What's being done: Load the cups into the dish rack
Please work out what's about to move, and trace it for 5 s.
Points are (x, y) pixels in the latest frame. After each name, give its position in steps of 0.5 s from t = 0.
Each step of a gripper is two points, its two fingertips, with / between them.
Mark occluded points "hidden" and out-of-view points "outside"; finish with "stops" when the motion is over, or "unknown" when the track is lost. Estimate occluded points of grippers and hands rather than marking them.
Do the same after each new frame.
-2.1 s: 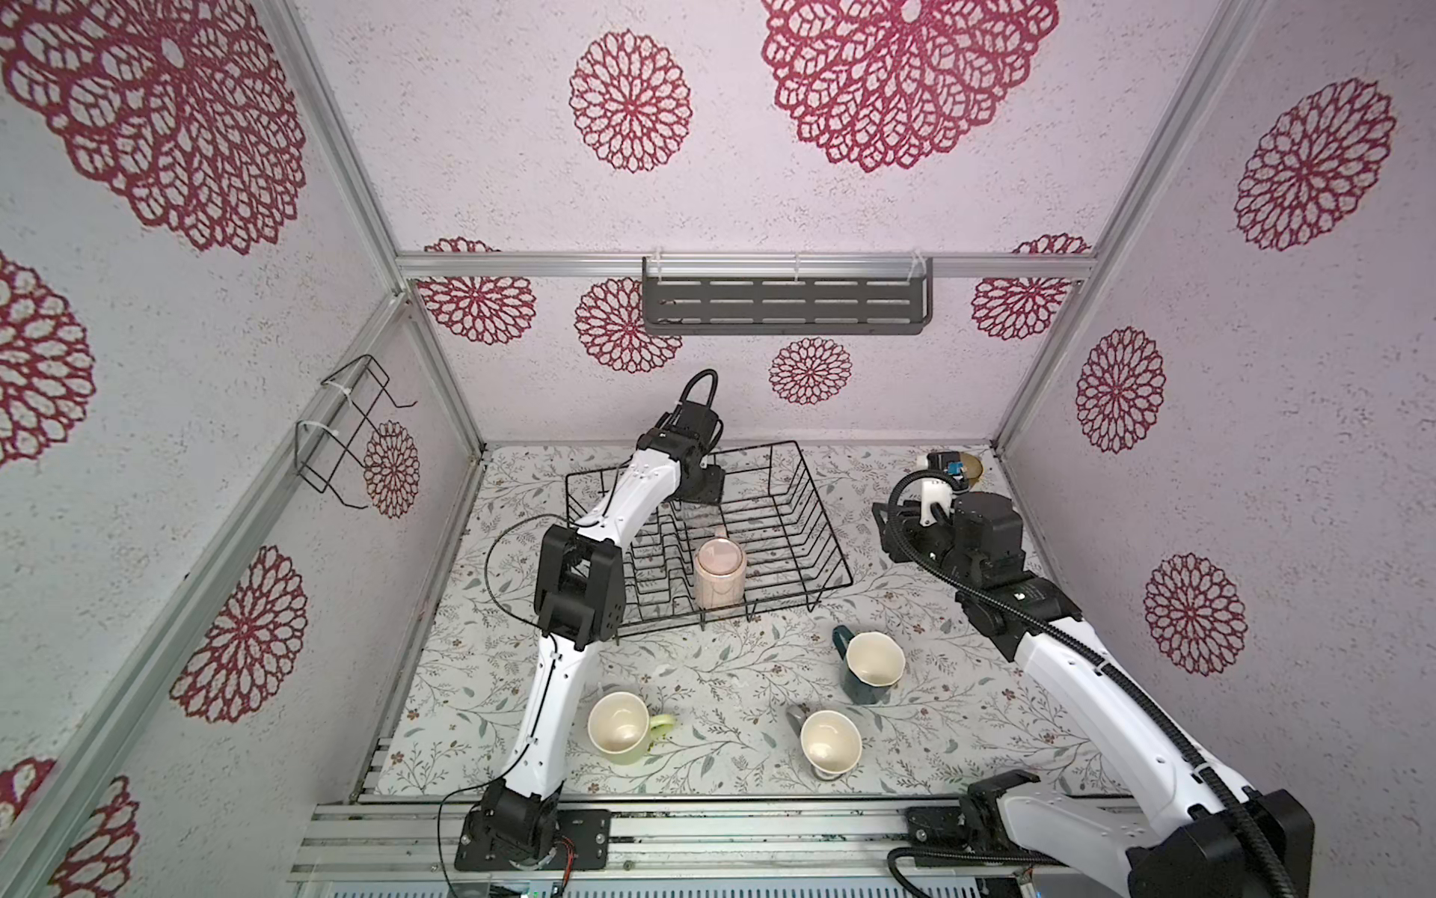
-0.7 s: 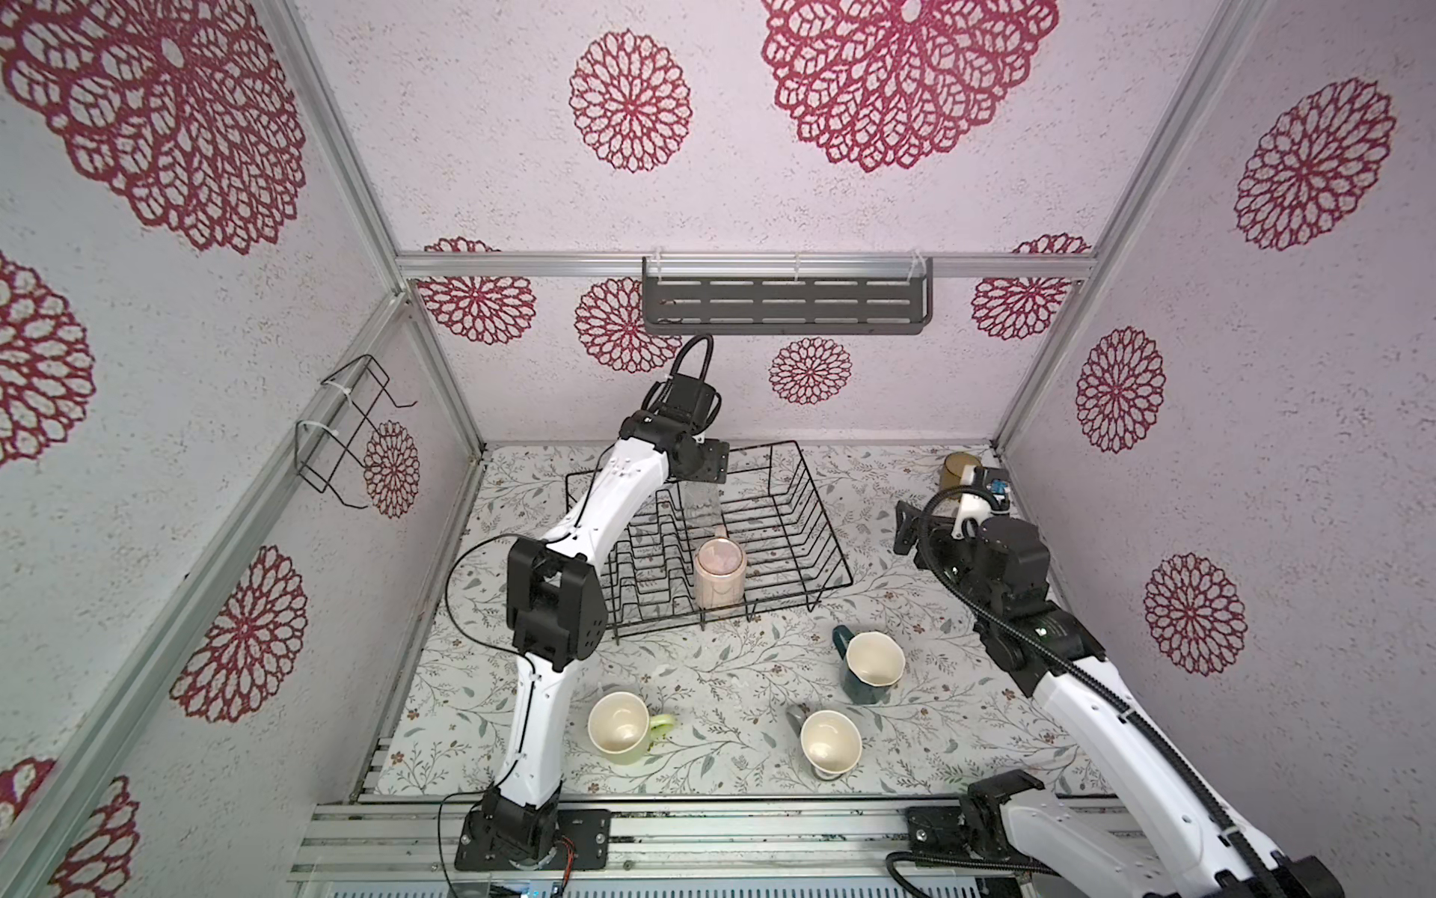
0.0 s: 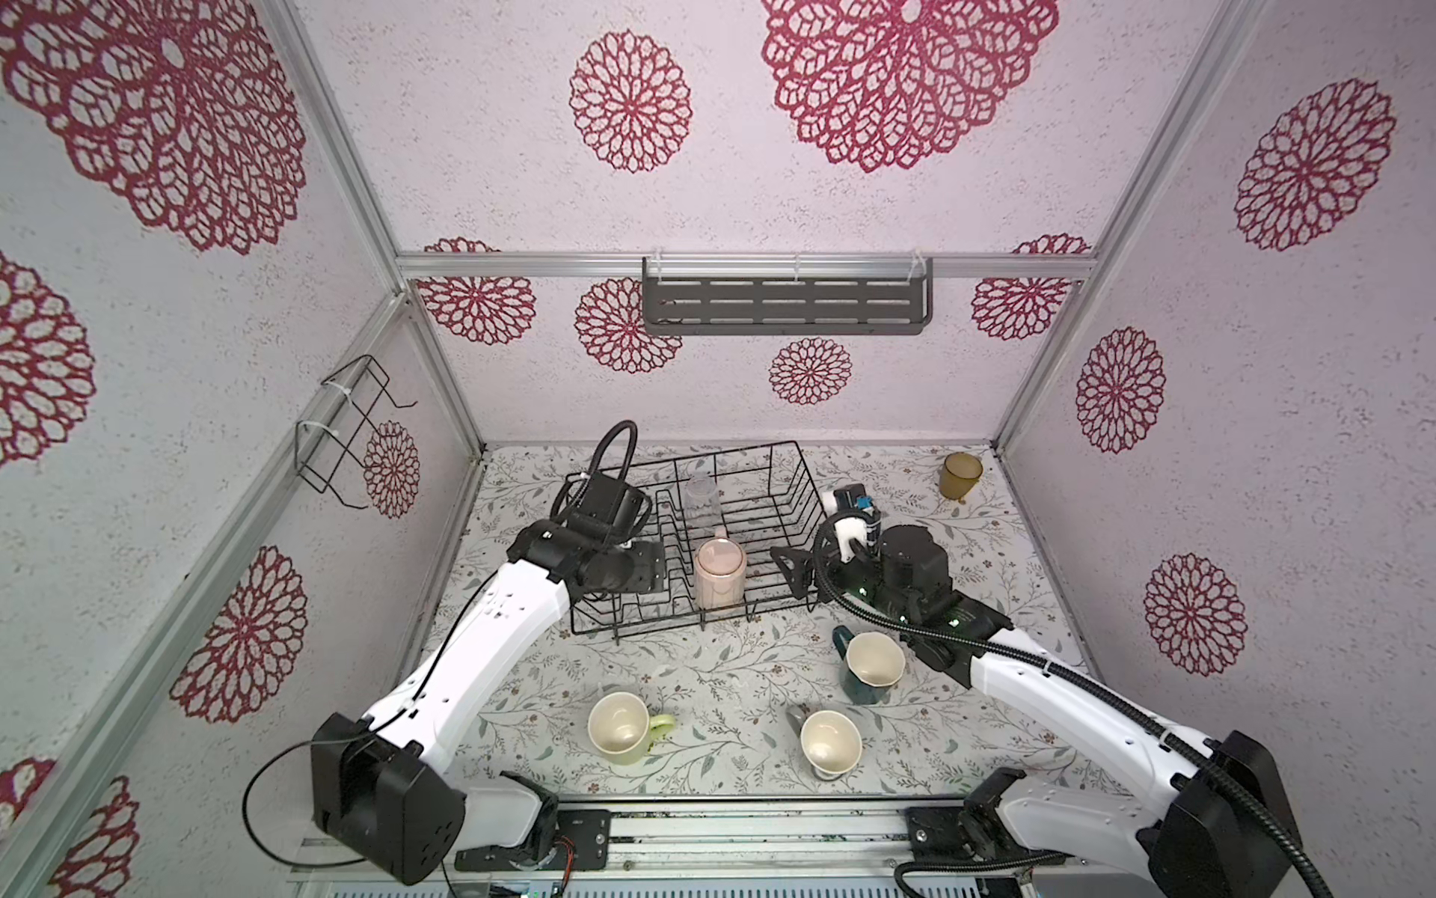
light green mug: (622, 727) (622, 727) (622, 727) (621, 727) (618, 725) (615, 723) (634, 655) (657, 570) (691, 516) (721, 495) (732, 500)
robot's left gripper: (609, 573)/(659, 571) (599, 696)/(646, 687) (619, 729)/(666, 725) (635, 711)/(675, 708) (641, 707)/(671, 705) (636, 717)/(647, 716) (655, 668)/(660, 668) (644, 565)/(649, 564) (693, 502)/(696, 501) (717, 491)/(720, 490) (726, 501)/(728, 501)
robot's right gripper: (773, 549)/(820, 528) (786, 537)/(839, 520) (791, 534)/(846, 517) (797, 530)/(853, 514) (799, 530)/(856, 514) (800, 533)/(856, 517) (798, 536)/(852, 520) (792, 535)/(837, 517) (748, 538)/(756, 553) (742, 522)/(735, 548) (730, 522)/(724, 541)

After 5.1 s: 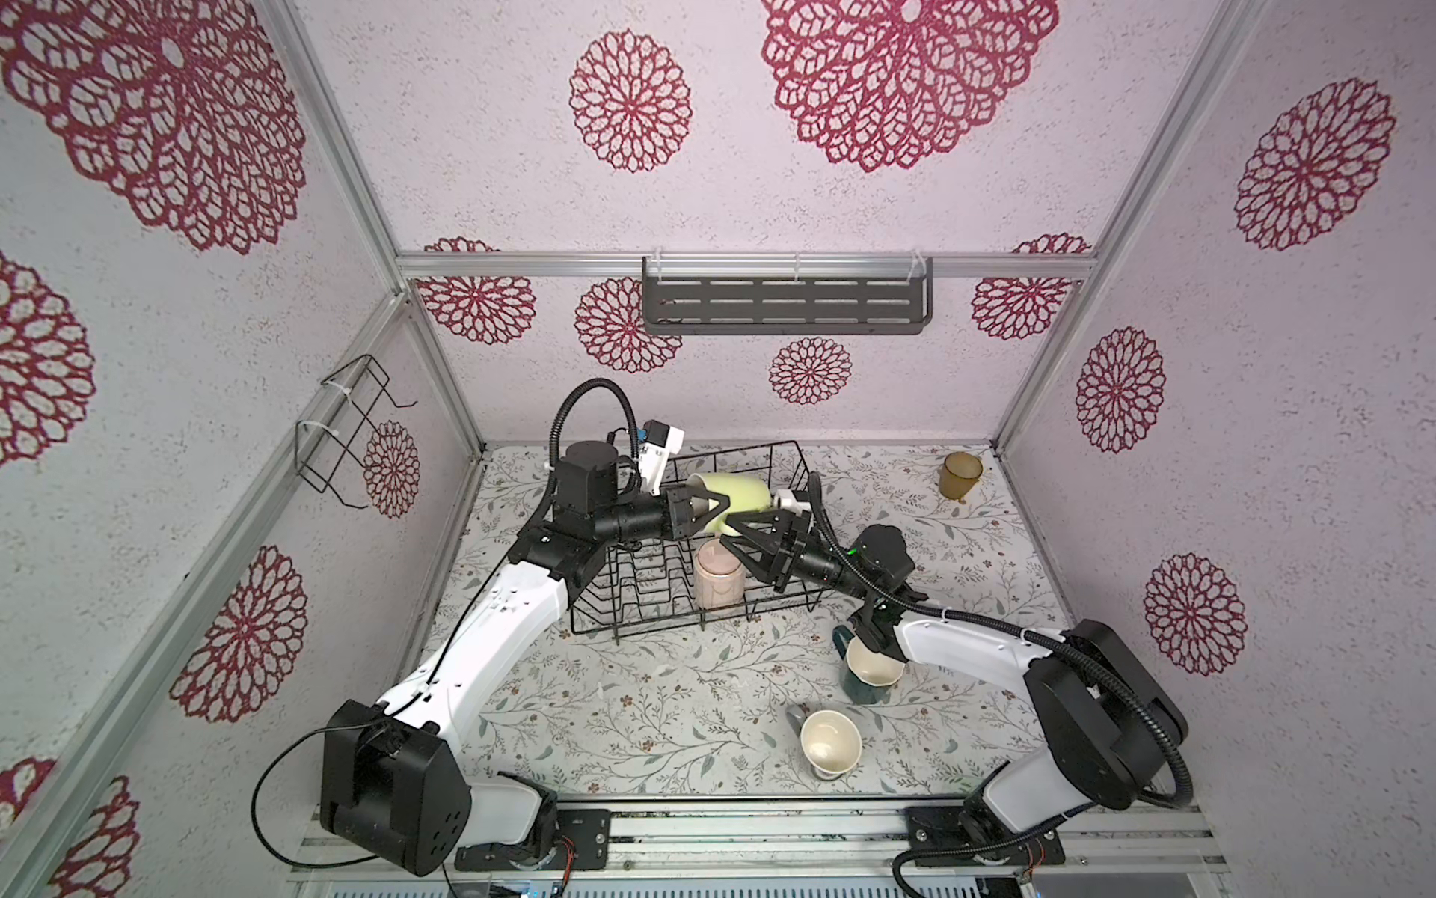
light green mug: (734, 501) (731, 494) (727, 487) (736, 485) (766, 495) (761, 510) (737, 518) (720, 524) stops
robot's left gripper: (726, 502)/(728, 502) (727, 505)/(730, 505) (717, 500)/(730, 502) (694, 505)/(715, 504) (665, 503)/(689, 498) (609, 544)/(642, 528) (538, 587)/(579, 563) (569, 554)/(584, 547) (586, 544)/(592, 542) (584, 548)/(595, 544) (581, 556)/(596, 550)
robot's right gripper: (727, 519)/(721, 537) (719, 524)/(716, 532) (712, 522)/(712, 528) (728, 527)/(733, 528) (788, 522)/(795, 520) (780, 535)/(785, 530) (763, 541)/(765, 535) (749, 544)/(750, 537) (738, 546)/(739, 539) stops

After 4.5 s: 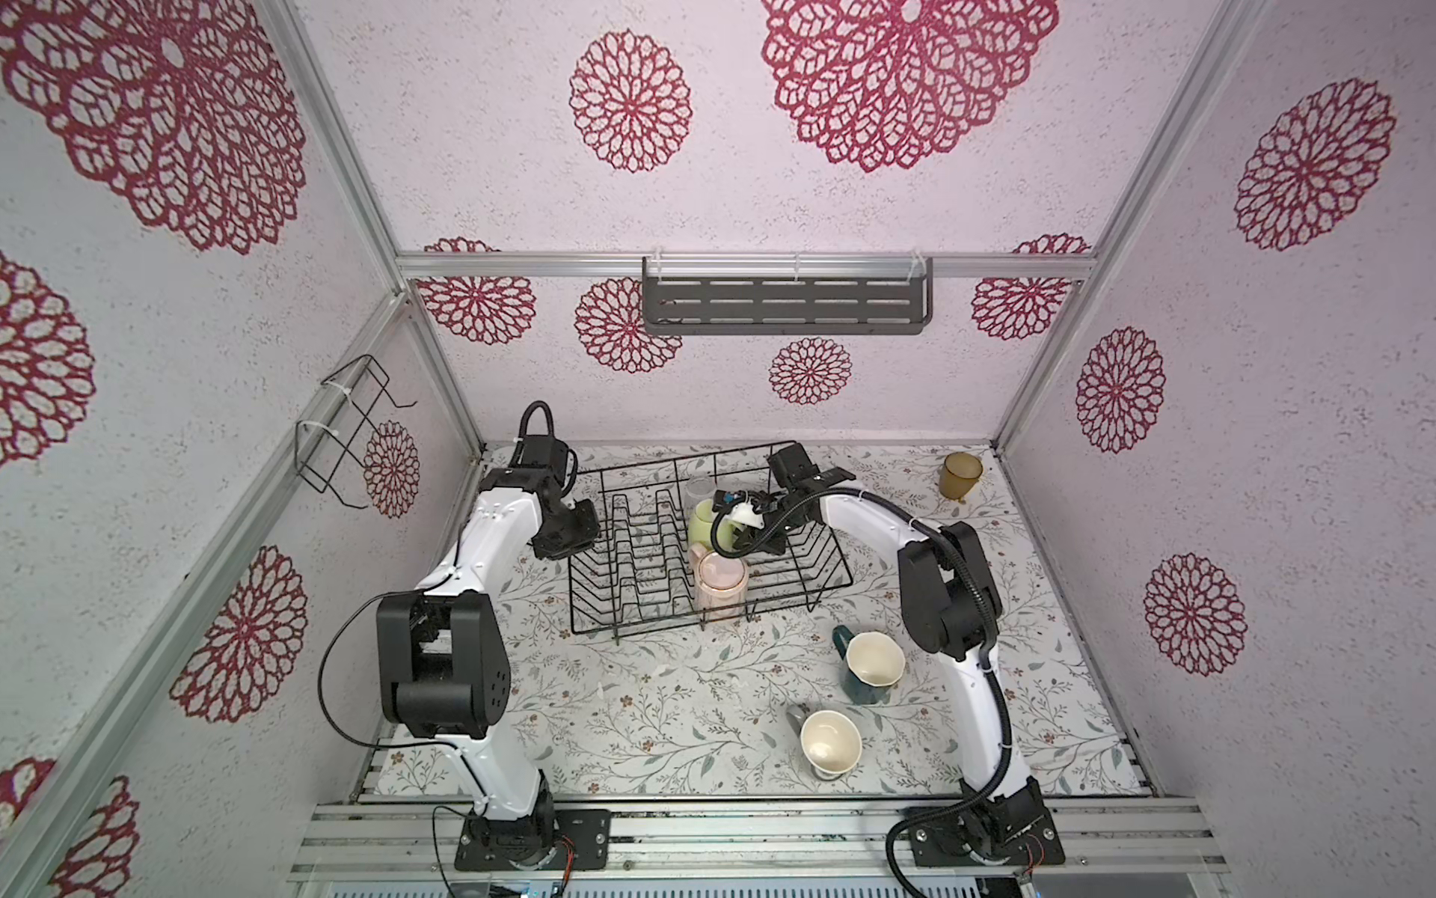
robot's left gripper: (584, 548)/(595, 544) (581, 556)/(596, 550) (582, 561)/(598, 555) (583, 561)/(599, 554) (584, 558)/(601, 551) (587, 562)/(605, 555) (591, 571)/(608, 563) (590, 572)/(607, 564) (594, 575)/(611, 567) (597, 576)/(614, 569) (611, 563)/(630, 556)
robot's right gripper: (735, 547)/(736, 534) (733, 546)/(733, 539) (729, 546)/(730, 539) (726, 549)/(729, 543) (726, 551)/(732, 539) (730, 552)/(738, 534) (748, 535)/(753, 523) (745, 525)/(747, 521) (738, 536)/(740, 531) (739, 548)/(741, 542) (762, 521)/(772, 505)

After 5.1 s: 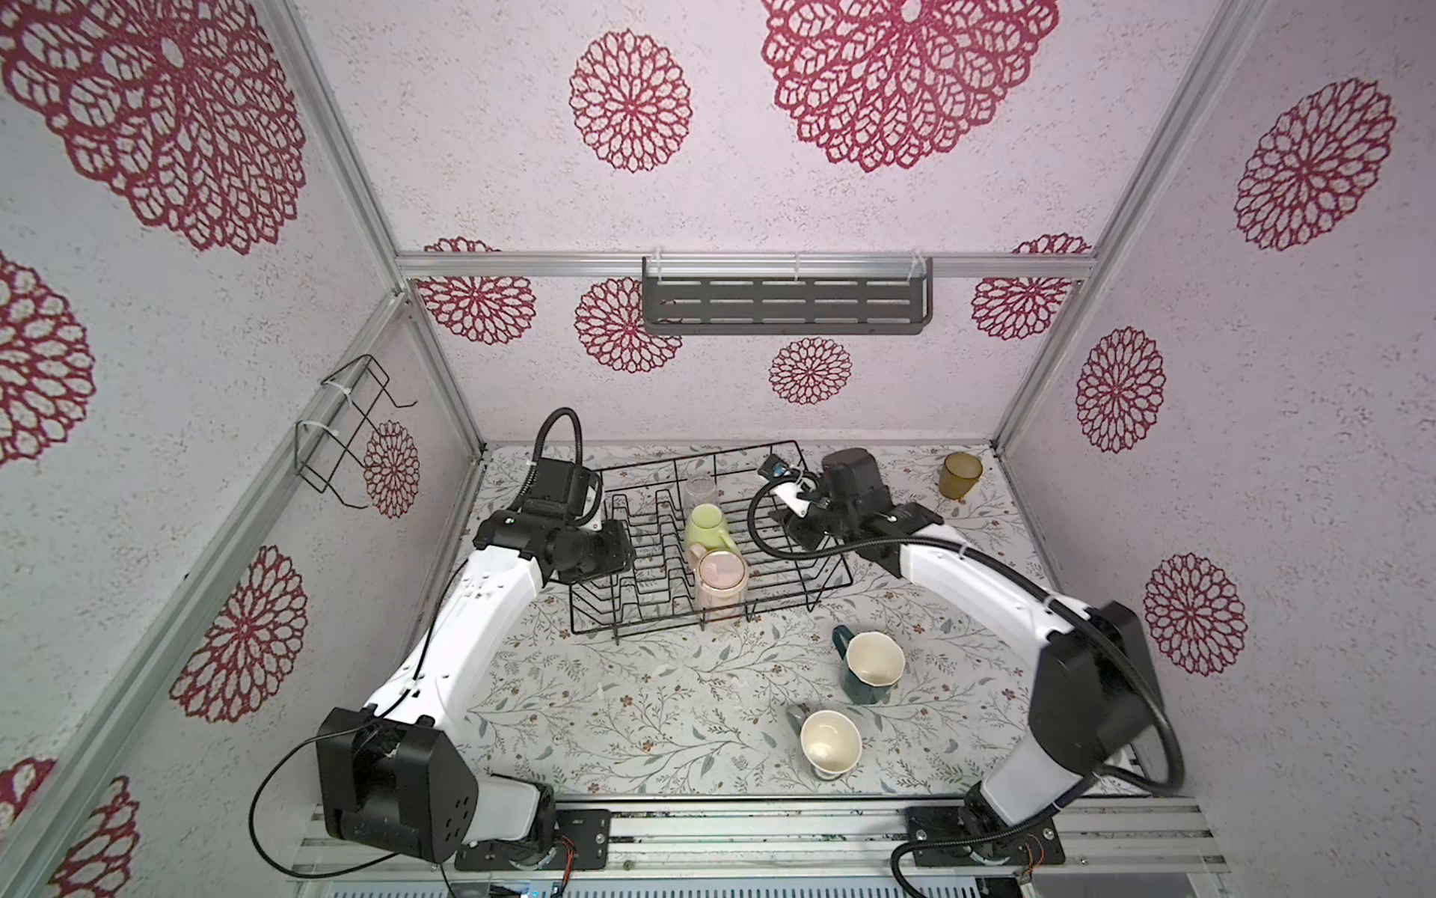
grey mug: (828, 741) (828, 741) (828, 741) (828, 741) (828, 741) (825, 742) (808, 724) (793, 646) (780, 579) (793, 591) (801, 596)
robot's left gripper: (617, 562)/(637, 556) (693, 581)/(717, 586) (771, 631)/(799, 651) (824, 695)/(849, 728) (814, 704)/(837, 737) (811, 717)/(823, 735) (791, 710)/(795, 715) (768, 630)/(772, 632) (762, 572)/(765, 571) (782, 598)/(784, 597) (787, 599)/(788, 599)
robot's right gripper: (771, 515)/(786, 495) (852, 516)/(915, 509) (888, 552)/(954, 557) (927, 524)/(990, 547) (957, 528)/(1020, 557) (959, 529)/(1020, 559) (946, 534)/(1005, 562) (901, 530)/(953, 534) (827, 610)/(854, 560) (786, 645)/(797, 578) (777, 633)/(785, 573)

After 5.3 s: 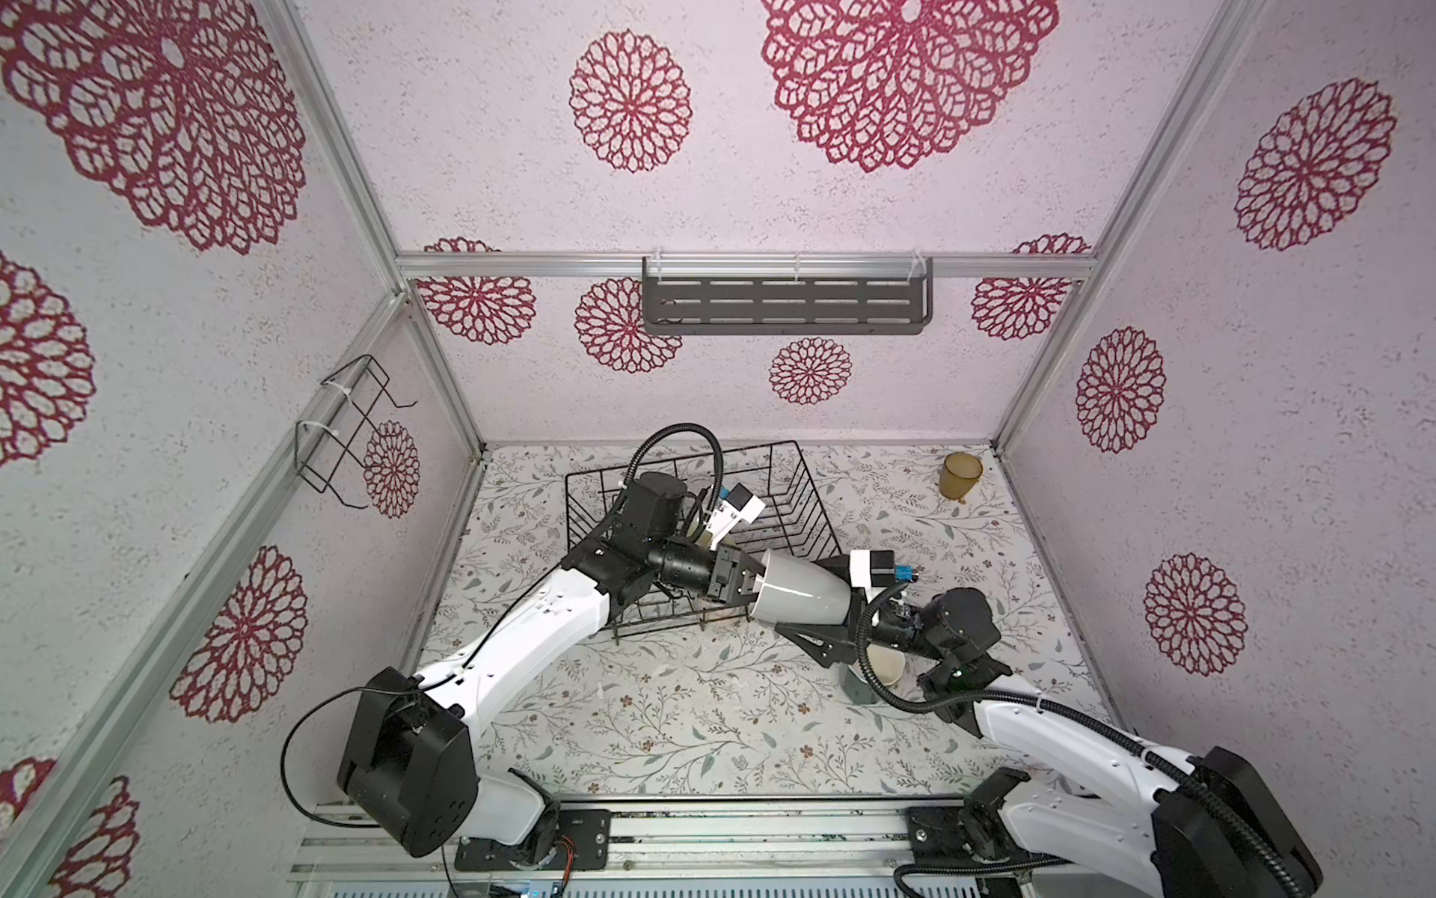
grey mug: (801, 590) (799, 587) (792, 579) (778, 562) (770, 521) (791, 515) (800, 545) (796, 561) (791, 567) stops
robot's left gripper: (785, 594)/(787, 593) (782, 586)/(784, 586) (777, 583)/(779, 583) (739, 556)/(749, 556) (640, 528)/(664, 519) (576, 566)/(611, 551) stops
robot's right gripper: (776, 626)/(782, 571) (776, 627)/(784, 561) (768, 611)/(773, 559) (758, 594)/(762, 551) (752, 533)/(777, 507) (775, 538)/(815, 523) (774, 554)/(818, 565) (769, 557)/(811, 578) stops

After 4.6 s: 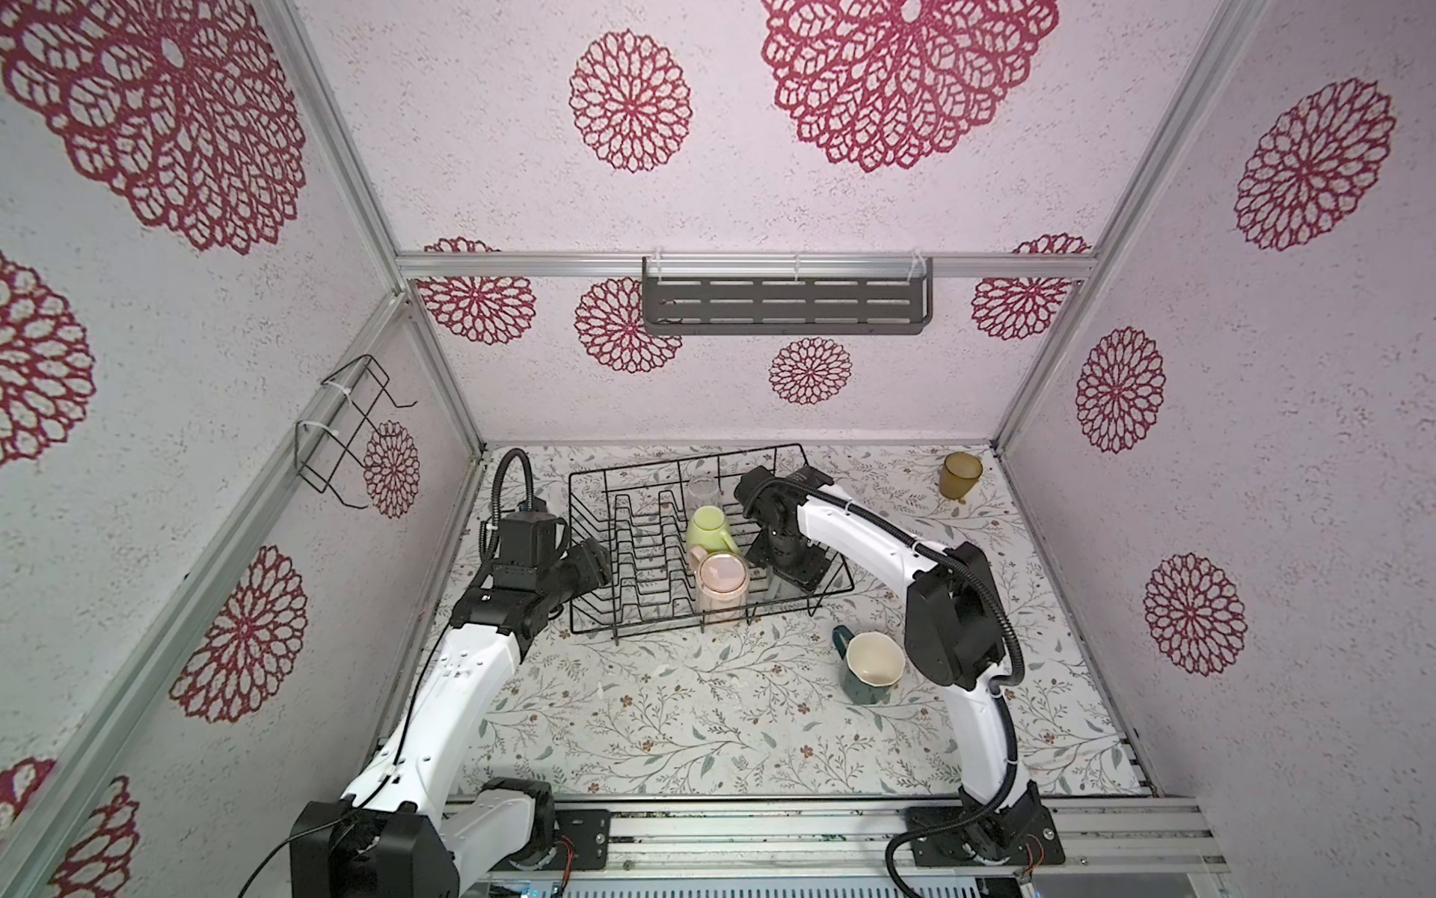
robot's right gripper: (767, 566)/(806, 588) (765, 563)/(809, 587) (769, 549)/(813, 573) (774, 542)/(822, 541) (773, 546)/(805, 541) (770, 564)/(800, 559) (780, 544)/(816, 538) (774, 572)/(815, 563) (773, 566)/(805, 560) (771, 559)/(804, 553) (780, 551)/(818, 544)

